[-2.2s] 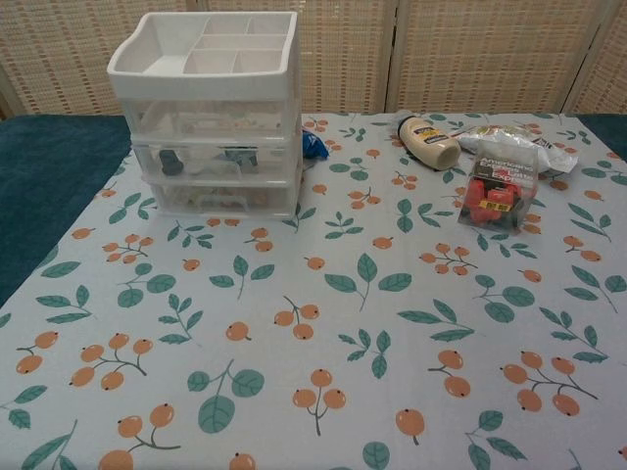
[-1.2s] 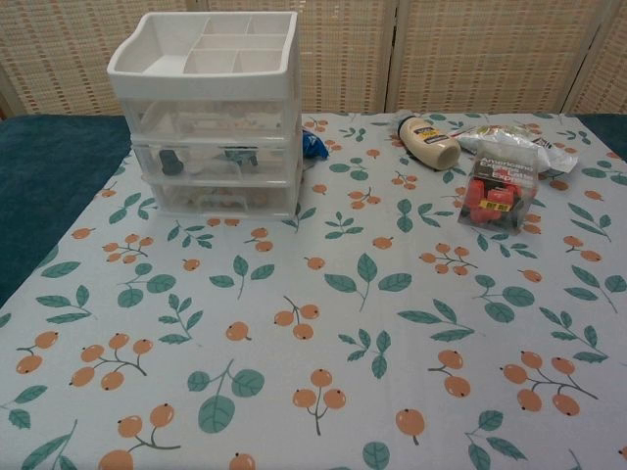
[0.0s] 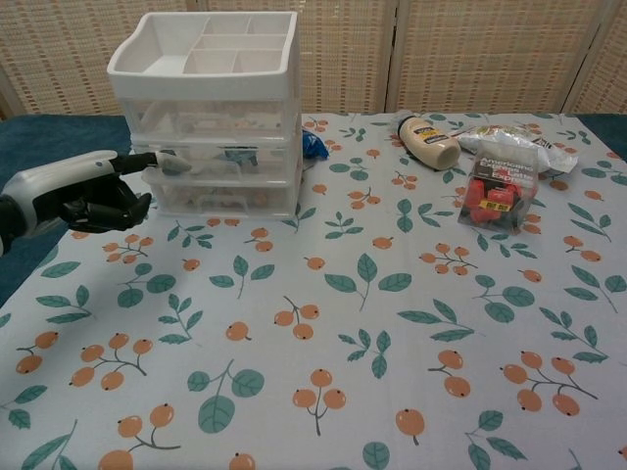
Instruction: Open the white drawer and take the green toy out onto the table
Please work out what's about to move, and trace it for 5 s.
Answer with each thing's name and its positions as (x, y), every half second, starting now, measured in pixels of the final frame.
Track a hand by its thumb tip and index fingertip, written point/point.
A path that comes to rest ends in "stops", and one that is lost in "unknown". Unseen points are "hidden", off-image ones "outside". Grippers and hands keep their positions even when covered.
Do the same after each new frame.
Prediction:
robot hand: (148, 196)/(188, 167) (188, 203)/(221, 176) (193, 199)/(221, 176) (196, 198)/(223, 175) (204, 193)/(230, 172) (210, 190)/(237, 171) (209, 188)/(237, 172) (207, 190)/(236, 176) (207, 198)/(236, 183) (204, 202)/(236, 187) (182, 189)/(220, 177)

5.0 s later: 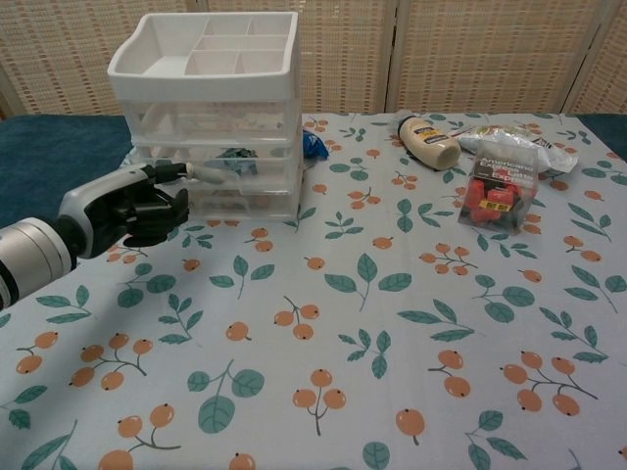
green toy car: (239, 162) (239, 162) (239, 162) (239, 162) (239, 163) (238, 169) (236, 178) (238, 185) (240, 192) (242, 196) (244, 198)
translucent plastic drawer: (213, 166) (213, 166) (213, 166) (213, 166) (212, 167) (211, 172) (209, 181) (210, 187) (212, 192) (214, 196) (216, 198)
robot hand: (184, 192)/(222, 179) (152, 153)/(187, 142) (159, 158)/(192, 147) (170, 167)/(200, 158) (177, 169)/(206, 165) (176, 174)/(207, 175) (174, 184)/(208, 187) (173, 194)/(208, 198) (171, 202)/(209, 208) (170, 209)/(209, 214) (170, 211)/(210, 214)

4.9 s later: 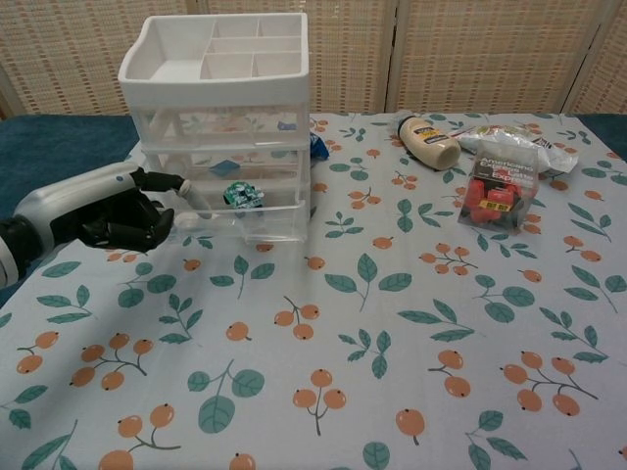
robot hand: (170, 211)/(210, 215) (168, 211)/(211, 207) (179, 222)/(209, 196) (176, 177)/(203, 149) (191, 153)/(215, 137) (204, 179)/(230, 156) (214, 206)/(246, 172) (224, 211)/(257, 183) (229, 213)/(260, 189) (232, 215)/(255, 193) (233, 215)/(250, 191)

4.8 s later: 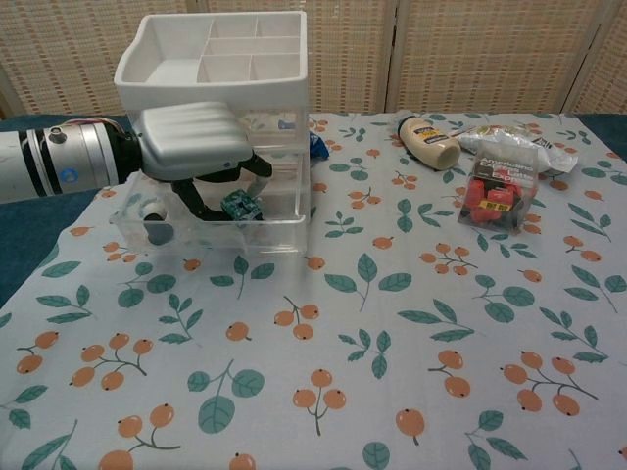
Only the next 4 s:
green toy car: (242, 207) (242, 199) (222, 166) (163, 201) (172, 272) (192, 312) (196, 322) stops
robot hand: (233, 217)/(251, 195) (233, 211)/(249, 185) (212, 181)/(225, 151) (150, 218)/(167, 184) (156, 289)/(179, 255) (172, 297)/(215, 254) (116, 193)/(144, 144) outside outside

